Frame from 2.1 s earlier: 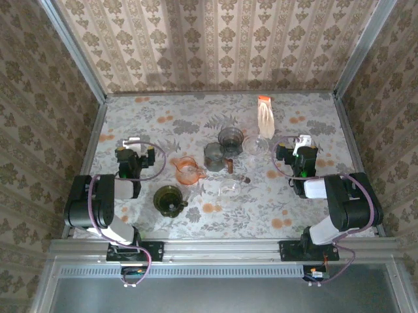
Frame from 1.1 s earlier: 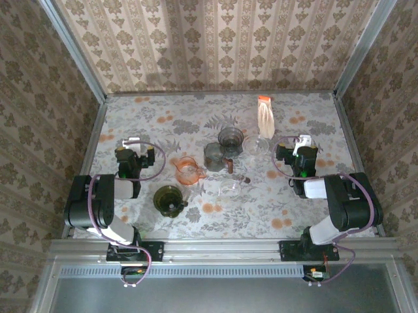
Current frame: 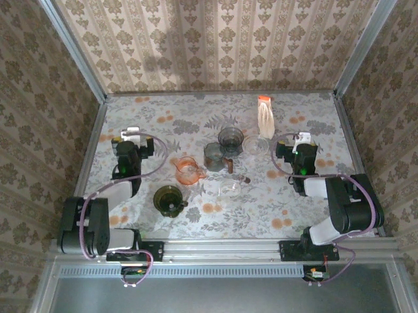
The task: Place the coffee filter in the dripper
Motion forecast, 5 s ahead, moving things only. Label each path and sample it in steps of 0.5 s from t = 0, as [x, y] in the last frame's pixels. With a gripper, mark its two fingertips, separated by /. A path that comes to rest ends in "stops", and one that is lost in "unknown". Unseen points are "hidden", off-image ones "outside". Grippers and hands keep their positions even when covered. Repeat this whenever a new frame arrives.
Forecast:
clear glass server with wooden handle: [231, 190] [231, 190] [231, 190] [231, 190] [231, 190] [230, 194] [227, 201] [225, 205] stops
robot's left gripper: [122, 138]/[146, 137] [115, 128]/[140, 123] [113, 135]/[128, 122] [144, 135]/[158, 127] [153, 147]/[167, 140] [153, 148]/[167, 141] [153, 149]/[167, 142] [144, 141]/[160, 135] [128, 142]/[149, 136] stops
robot's right gripper: [283, 142]/[306, 144] [303, 126]/[325, 138] [287, 132]/[306, 144] [238, 151]/[257, 151] [225, 167]/[240, 167] [230, 177]/[245, 176] [228, 193]/[244, 191] [213, 189]/[230, 179] [181, 211]/[192, 197] [182, 212]/[190, 199] [179, 206]/[182, 202]

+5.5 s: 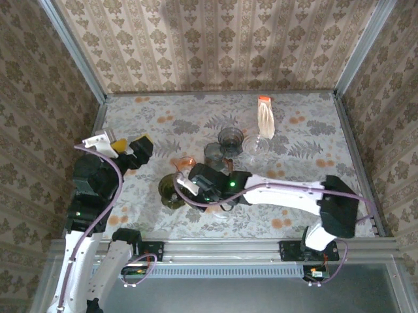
dark green dripper: [174, 191] [203, 189] [221, 188] [221, 189] stops
robot's left gripper: [126, 140]/[147, 135] [150, 142]/[168, 136] [163, 148]/[181, 143] [163, 149]/[181, 144] [163, 150]/[181, 145] [163, 150]/[181, 145] [162, 150]/[180, 145] [161, 150]/[179, 144] [163, 149]/[180, 144] [190, 162]/[200, 162] [207, 176]/[213, 178]
robot's right gripper: [188, 199]/[190, 196] [224, 194]/[226, 191] [235, 198]/[237, 196] [235, 199]/[238, 196] [233, 204]/[238, 199] [229, 205]/[237, 198] [226, 206]/[242, 192] [233, 192]/[252, 178] [239, 165]/[258, 158] [235, 161]/[252, 157] [238, 166]/[255, 161]

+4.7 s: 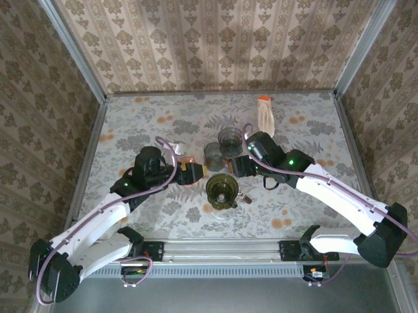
robot's left gripper: [197, 168]/[206, 169] [210, 178]/[214, 179] [207, 179]/[215, 182] [180, 158]/[197, 161] [173, 160]/[189, 160] stops
robot's right gripper: [236, 165]/[254, 160] [238, 167]/[256, 162] [237, 166]/[256, 162] [244, 146]/[264, 145] [260, 108]/[267, 109] [262, 104]/[267, 105] [265, 105]/[269, 105] [264, 103]/[268, 103] [264, 107]/[268, 107] [266, 107]/[267, 107] [267, 100]/[267, 100]

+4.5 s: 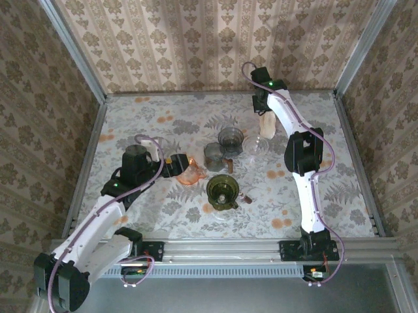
white paper coffee filter: [266, 119] [265, 117] [265, 111] [255, 129] [240, 169] [231, 186] [227, 186] [228, 189] [228, 191] [228, 190] [227, 188]
robot's left gripper: [170, 160]/[187, 158] [170, 160]/[187, 158] [171, 159]/[187, 156] [168, 159]/[184, 157] [171, 161]/[188, 161] [178, 165]/[194, 167] [184, 167]/[198, 172] [191, 173]/[205, 180] [195, 170]/[208, 178] [203, 175]/[214, 185] [204, 180]/[213, 187]
robot's right gripper: [266, 107]/[267, 107] [267, 100]/[268, 100] [269, 90]/[270, 90] [255, 107]/[256, 107] [240, 160]/[241, 160] [226, 164]/[226, 164] [220, 166]/[220, 166] [222, 176]/[227, 174] [224, 174]/[240, 168] [217, 172]/[234, 167] [218, 169]/[234, 164]

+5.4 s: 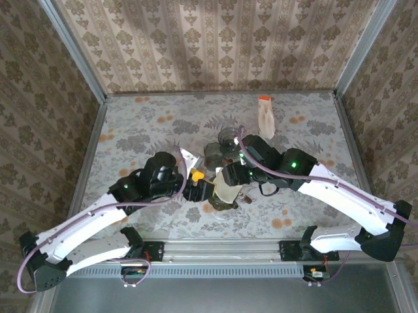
robot's left gripper: [204, 176]/[215, 186] [206, 179]/[214, 185] [203, 182]/[212, 187] stops
robot's right gripper: [227, 174]/[242, 168] [234, 180]/[244, 176] [235, 183]/[244, 180] [235, 184]/[243, 181] [234, 185]/[243, 182] [233, 188]/[245, 184] [229, 185]/[245, 179] [219, 187]/[237, 181] [222, 190]/[239, 183] [223, 193]/[240, 186] [224, 194]/[241, 187]

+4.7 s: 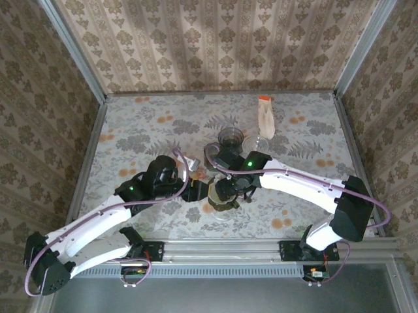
robot's left gripper: [203, 185]/[211, 188] [204, 183]/[211, 187] [204, 184]/[210, 187] [204, 184]/[210, 187] [204, 184]/[209, 187] [201, 182]/[209, 186] [204, 177]/[215, 182] [208, 177]/[212, 180] [206, 177]/[213, 180] [206, 176]/[214, 180] [199, 166]/[209, 172]
robot's right gripper: [224, 193]/[241, 187] [224, 194]/[241, 187] [222, 190]/[240, 183] [232, 183]/[248, 177] [237, 188]/[249, 184] [237, 188]/[249, 184] [237, 188]/[249, 184] [237, 188]/[248, 184] [235, 189]/[251, 183] [236, 183]/[254, 178] [243, 175]/[261, 170]

